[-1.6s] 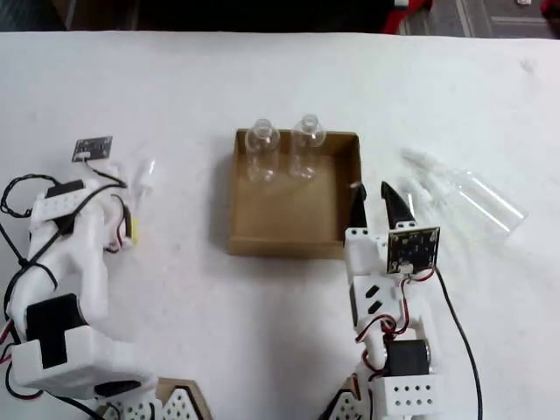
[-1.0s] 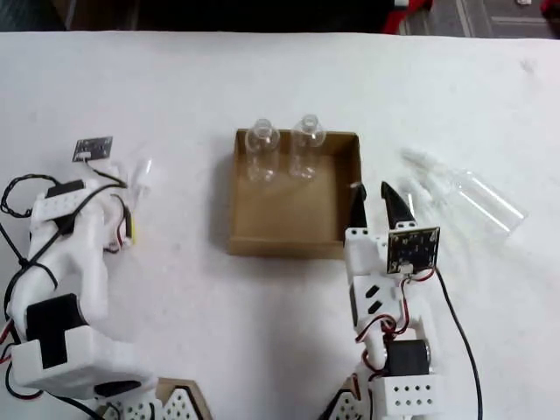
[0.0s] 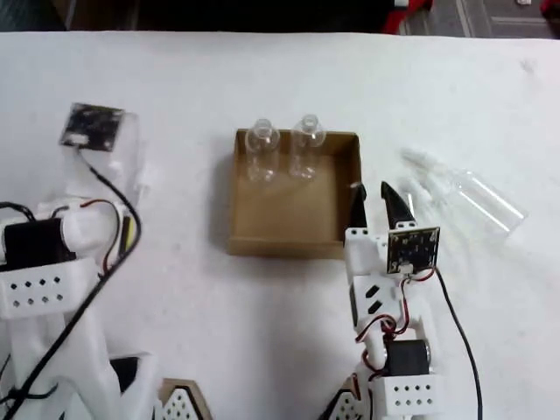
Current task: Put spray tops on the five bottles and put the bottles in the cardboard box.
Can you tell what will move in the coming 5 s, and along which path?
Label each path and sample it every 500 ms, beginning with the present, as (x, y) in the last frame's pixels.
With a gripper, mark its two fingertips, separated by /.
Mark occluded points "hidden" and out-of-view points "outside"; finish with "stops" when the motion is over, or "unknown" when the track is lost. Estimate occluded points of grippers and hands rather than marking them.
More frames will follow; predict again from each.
clear plastic bottle: (107, 166) (178, 188) (249, 211) (305, 227) (301, 218) (298, 211) (226, 203) (167, 212) (153, 247) (149, 277) (150, 288)
left gripper: (93, 199)/(128, 210) (156, 210)/(183, 226) (220, 221)/(238, 242) (270, 228)/(282, 253) (267, 220)/(282, 246) (265, 214)/(281, 240) (188, 214)/(203, 242) (124, 226)/(141, 255) (110, 251)/(129, 282) (78, 261)/(102, 290) (72, 317)/(101, 326)
right gripper: (361, 183)/(383, 181) (362, 186)/(380, 185) (364, 190)/(378, 189) (365, 192)/(374, 192) (359, 192)/(367, 191) (352, 192)/(358, 191) (355, 192)/(361, 191) (358, 191)/(365, 189) stops

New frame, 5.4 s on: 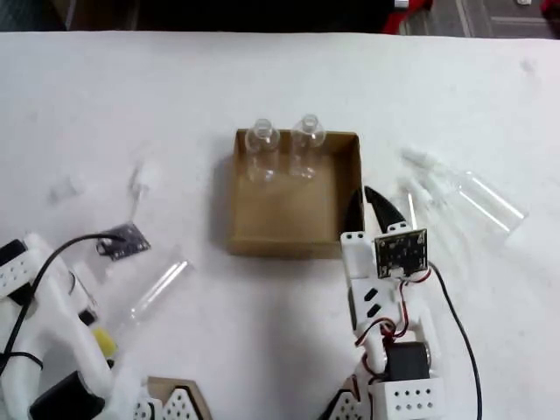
clear plastic bottle: (150, 288) (148, 285) (151, 281) (157, 277) (149, 258) (179, 246) (248, 241) (300, 240) (314, 237) (321, 237) (301, 238)
left gripper: (86, 357)/(115, 349) (114, 306)/(143, 333) (115, 305)/(143, 331) (118, 298)/(138, 320) (101, 278)/(121, 303) (129, 251)/(139, 281) (198, 237)/(204, 269) (251, 233)/(257, 264) (264, 231)/(270, 262) (271, 231)/(278, 262) (260, 228)/(269, 261)
right gripper: (360, 187)/(366, 186) (356, 186)/(361, 184) (356, 186)/(360, 184) (356, 186)/(360, 184) (356, 186)/(360, 184) (356, 187)/(359, 186) (371, 198)/(376, 197) (368, 206)/(374, 205) (356, 196)/(363, 194) (354, 183)/(360, 181) (346, 197)/(351, 196)

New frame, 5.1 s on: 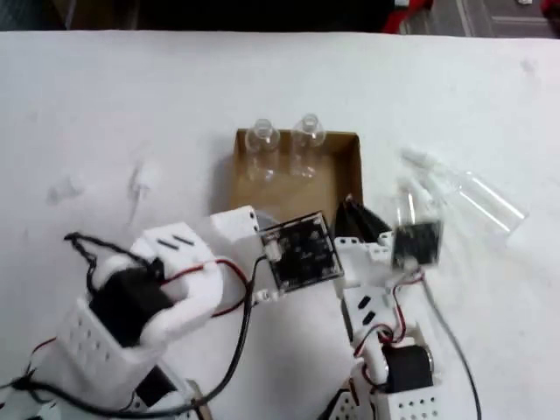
clear plastic bottle: (296, 238) (245, 222) hidden hidden hidden (4, 219) hidden hidden (9, 243) (9, 241) (12, 220)
left gripper: (257, 228)/(266, 261) (212, 208)/(220, 242) outside outside (7, 236)/(37, 258) (10, 208)/(56, 234) (0, 219)/(47, 241) (0, 229)/(52, 252) (4, 236)/(53, 260) (4, 238)/(34, 257) (7, 218)/(37, 232)

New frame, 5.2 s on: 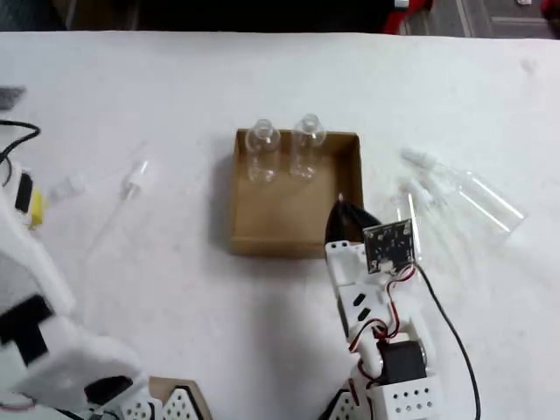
clear plastic bottle: (13, 212) (84, 217) (149, 194) (210, 168) (242, 168) (256, 179) (255, 186) (257, 191) (259, 195) (261, 199) (263, 202)
left gripper: (9, 210)/(38, 221) (79, 203)/(108, 212) (145, 165)/(172, 171) (206, 129)/(231, 138) (240, 129)/(263, 139) (255, 143)/(278, 152) (254, 152)/(276, 160) (254, 156)/(275, 164) (254, 160)/(275, 168) (255, 164)/(275, 172) (258, 165)/(280, 172)
right gripper: (338, 200)/(342, 199) (337, 200)/(342, 199) (344, 194)/(348, 193) (351, 190)/(355, 188) stops

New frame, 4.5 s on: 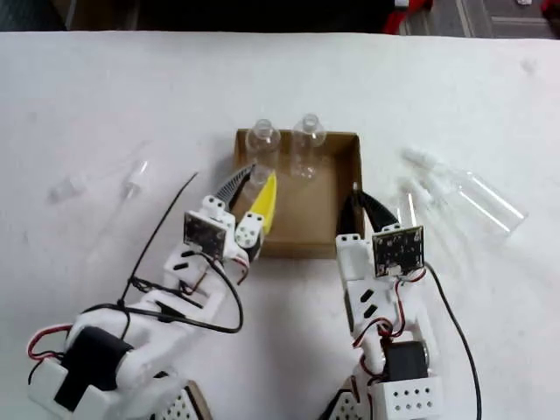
left gripper: (255, 164)/(275, 172) (258, 165)/(280, 172) (251, 157)/(273, 162) (242, 151)/(266, 156) (199, 163)/(223, 165) (153, 175)/(176, 171) (140, 174)/(153, 171) (135, 172)/(143, 172) (135, 172)/(143, 171) (139, 171)/(147, 170) (139, 171)/(147, 170)

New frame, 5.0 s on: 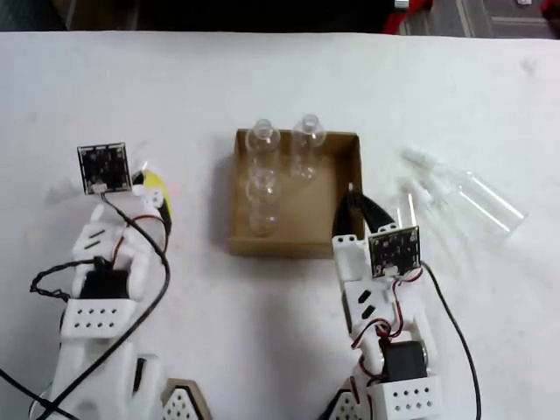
left gripper: (139, 171)/(147, 170) (139, 171)/(147, 170) (152, 174)/(159, 173) (154, 172)/(162, 170) (148, 173)/(155, 174) (152, 174)/(158, 177) (160, 175)/(165, 177) (163, 176)/(167, 178) stops
right gripper: (347, 191)/(352, 190) (347, 191)/(352, 190) (347, 191)/(352, 190) (347, 191)/(352, 190) (347, 191)/(352, 190) (355, 189)/(362, 187) (376, 178)/(387, 177) (412, 156)/(426, 154) (464, 123)/(481, 118) (443, 179)/(468, 161) (445, 182)/(469, 164)

